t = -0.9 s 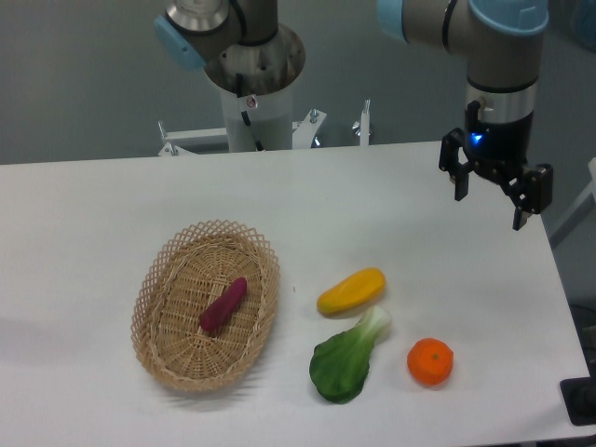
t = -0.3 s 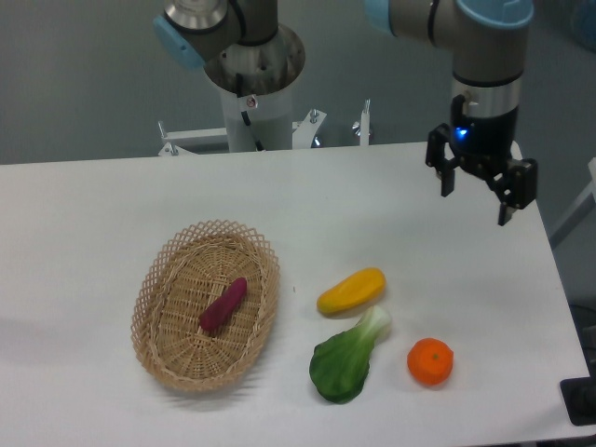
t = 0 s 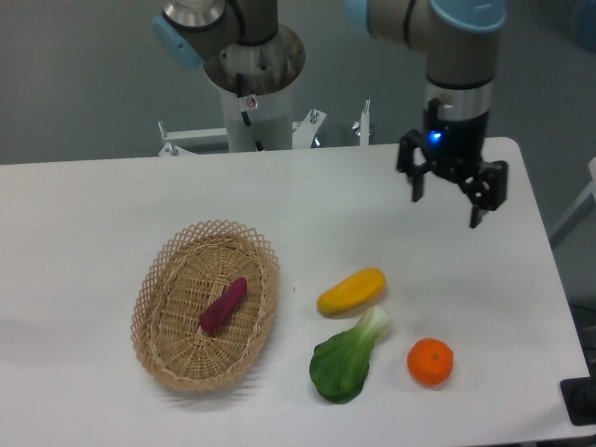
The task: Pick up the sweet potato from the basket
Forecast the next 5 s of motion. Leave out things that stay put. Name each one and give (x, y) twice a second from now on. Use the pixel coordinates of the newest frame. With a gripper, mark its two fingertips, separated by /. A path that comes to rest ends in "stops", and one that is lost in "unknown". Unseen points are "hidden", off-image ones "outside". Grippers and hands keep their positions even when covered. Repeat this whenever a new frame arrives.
purple sweet potato: (223, 305) (223, 305) (223, 305) (223, 305) (223, 305) (223, 305) (223, 306) (232, 309) (267, 315) (331, 312) (389, 287)
gripper: (473, 226)/(421, 201) (375, 257)/(318, 240) (275, 300)/(225, 277) (247, 316)/(205, 292) (240, 318)/(199, 295) (238, 321)/(197, 298) (228, 320)/(211, 311) (227, 325)/(212, 318) (261, 328)/(246, 323) (337, 326)/(320, 320) (413, 298)/(395, 292)

